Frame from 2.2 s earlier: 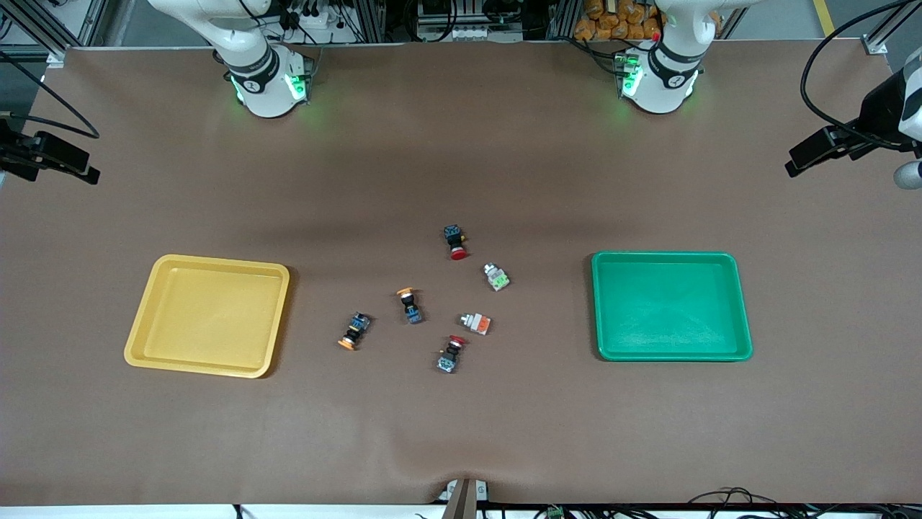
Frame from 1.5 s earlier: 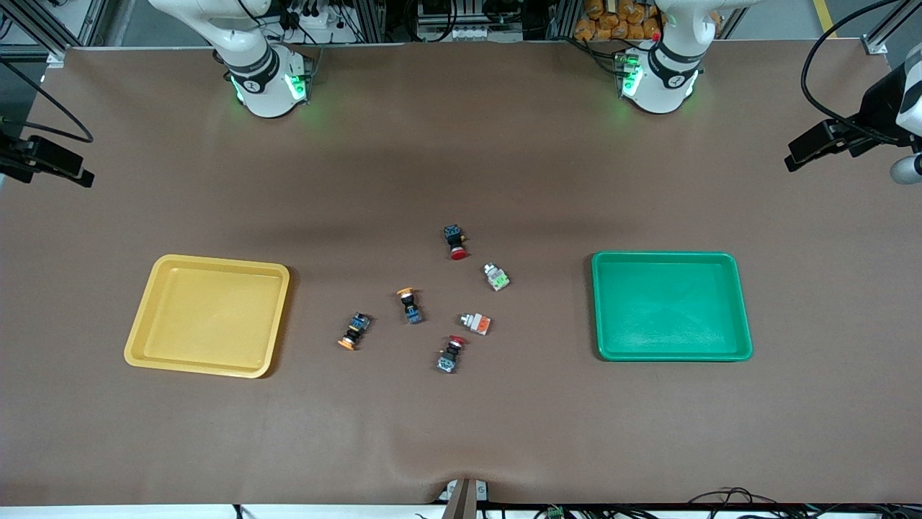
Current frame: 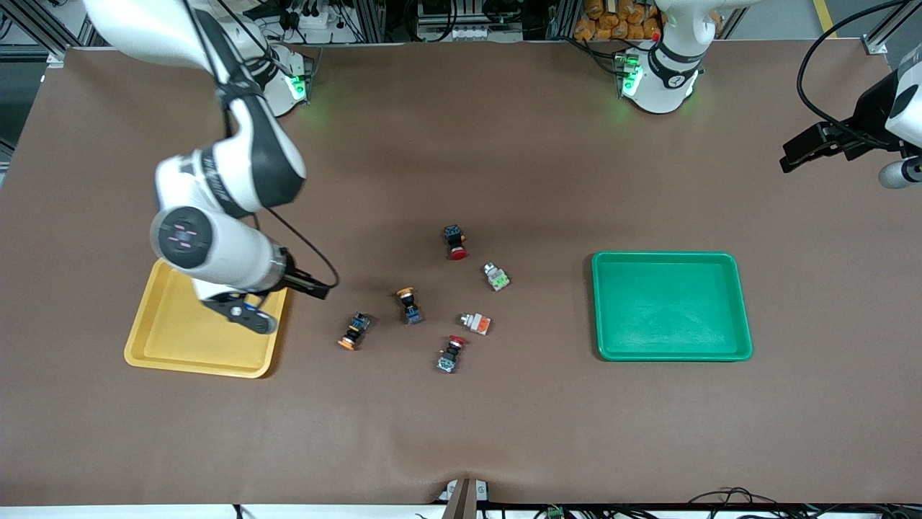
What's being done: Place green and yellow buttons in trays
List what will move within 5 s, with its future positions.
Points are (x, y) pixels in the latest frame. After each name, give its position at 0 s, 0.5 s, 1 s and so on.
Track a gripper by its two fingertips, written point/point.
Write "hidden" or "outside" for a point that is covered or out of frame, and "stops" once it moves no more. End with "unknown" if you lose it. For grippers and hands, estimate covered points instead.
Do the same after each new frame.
yellow-capped black button: (354, 332) (353, 332) (352, 333) (351, 333) (350, 335) (319, 339) (232, 344) (213, 342) (195, 339) (178, 336) (177, 336)
robot's left gripper: (785, 169)/(843, 157) (780, 175)/(837, 163) (747, 205)/(800, 196) (688, 243)/(738, 236) (599, 275)/(642, 265) (519, 282)/(554, 264) (488, 288)/(520, 266) (481, 294)/(510, 271) (484, 292)/(507, 272) (492, 289)/(504, 280) (519, 302)/(531, 291)
robot's right gripper: (282, 270)/(322, 289) (322, 295)/(359, 311) (327, 307)/(364, 321) (335, 317)/(370, 330) (340, 321)/(369, 331) (335, 337)/(347, 342) (233, 342)/(247, 348) (173, 323)/(199, 329) (200, 318)/(242, 326) (259, 315)/(302, 319) (313, 314)/(356, 312)

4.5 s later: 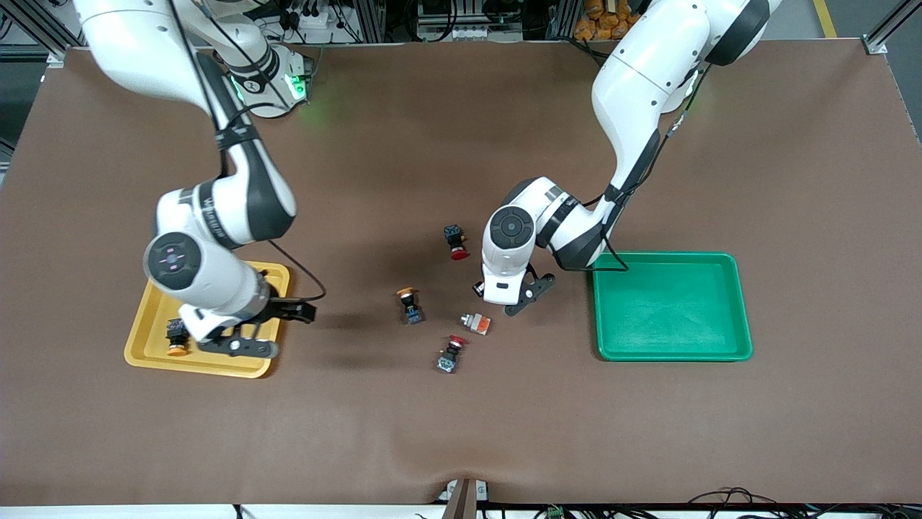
yellow-capped black button: (411, 304) (411, 304) (411, 304) (406, 307) (398, 311) (362, 311) (288, 324) (218, 342) (169, 346) (179, 328) (233, 299)
white and green button: hidden hidden (628, 301) (649, 300) (684, 298) (699, 300) stops
robot's left gripper: (492, 290)/(504, 280) (522, 303)/(535, 292) (599, 315)/(614, 306) (677, 313)/(693, 305) (688, 311)/(704, 304) (692, 314)/(720, 302) (653, 325)/(690, 309) (571, 327)/(602, 302) (509, 335)/(531, 305) (481, 338)/(500, 307) (470, 338)/(487, 308)
robot's right gripper: (262, 315)/(305, 319) (317, 313)/(359, 311) (376, 313)/(415, 304) (396, 313)/(431, 304) (411, 316)/(424, 313) (366, 325)/(381, 324) (292, 331)/(307, 332) (219, 356)/(235, 357) (159, 355)/(176, 353) (141, 353)/(168, 349) (134, 342)/(183, 336)

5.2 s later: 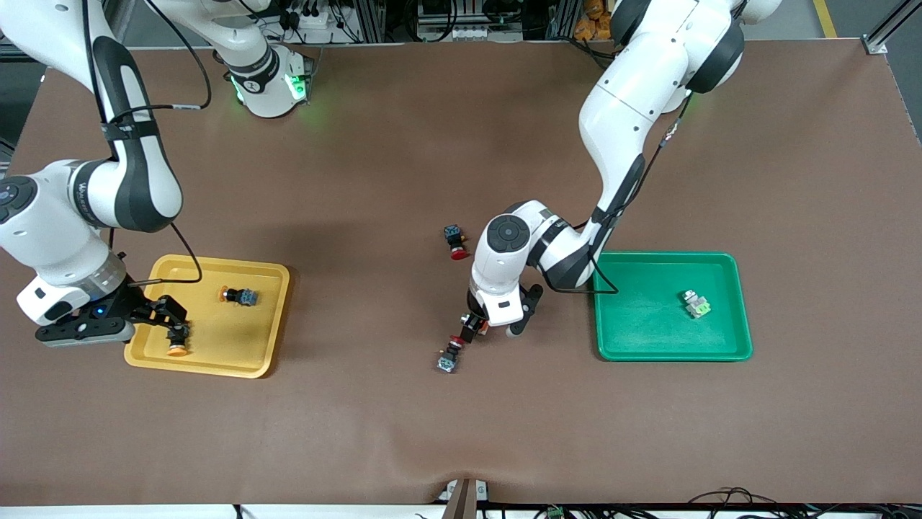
white and orange button: (475, 323) (511, 324) (546, 326) (581, 327) (619, 309) hidden (654, 311) stops
robot's left gripper: (470, 337)/(486, 309) (481, 340)/(490, 327) (522, 352)/(534, 338) (577, 342)/(592, 330) (632, 316)/(647, 305) (639, 315)/(661, 298) (667, 326)/(702, 303) (722, 312)/(765, 292) (754, 267)/(806, 256) (769, 232)/(826, 220) (776, 199)/(837, 189)
robot's right gripper: (130, 340)/(179, 335) (125, 329)/(172, 325) (118, 330)/(166, 326) (132, 304)/(177, 299) (107, 235)/(153, 230) (45, 192)/(95, 191) (32, 175)/(87, 175) (38, 161)/(95, 162) (42, 159)/(101, 162) (32, 162)/(93, 165) (23, 162)/(84, 166)

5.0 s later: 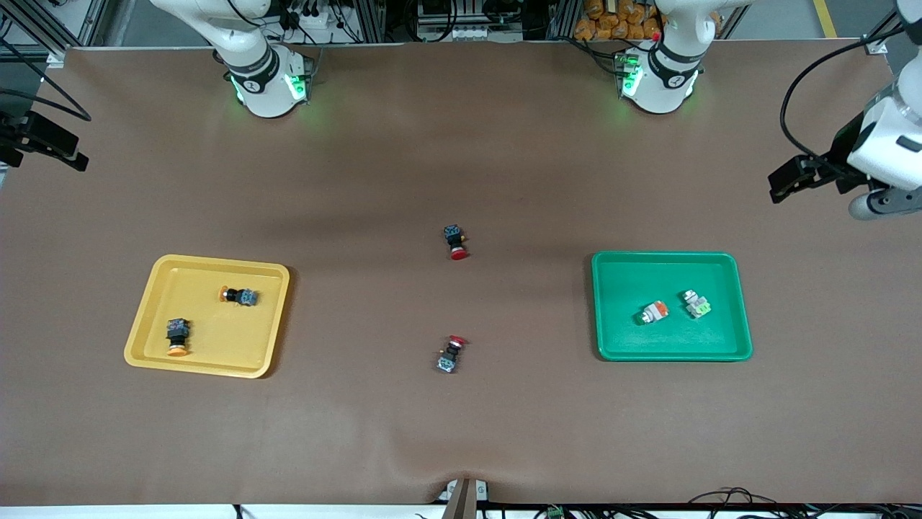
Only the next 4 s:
robot's left gripper: (776, 200)/(836, 190) (784, 187)/(847, 178) (788, 178)/(851, 171) (792, 165)/(853, 159) (779, 161)/(841, 156) (771, 157)/(830, 152) (771, 149)/(830, 145) (772, 152)/(831, 148) (777, 156)/(836, 152)
robot's right gripper: (23, 162)/(84, 166) (34, 176)/(93, 179) (35, 176)/(95, 179) (35, 177)/(94, 180) (37, 176)/(96, 179) (45, 182)/(103, 184) stops

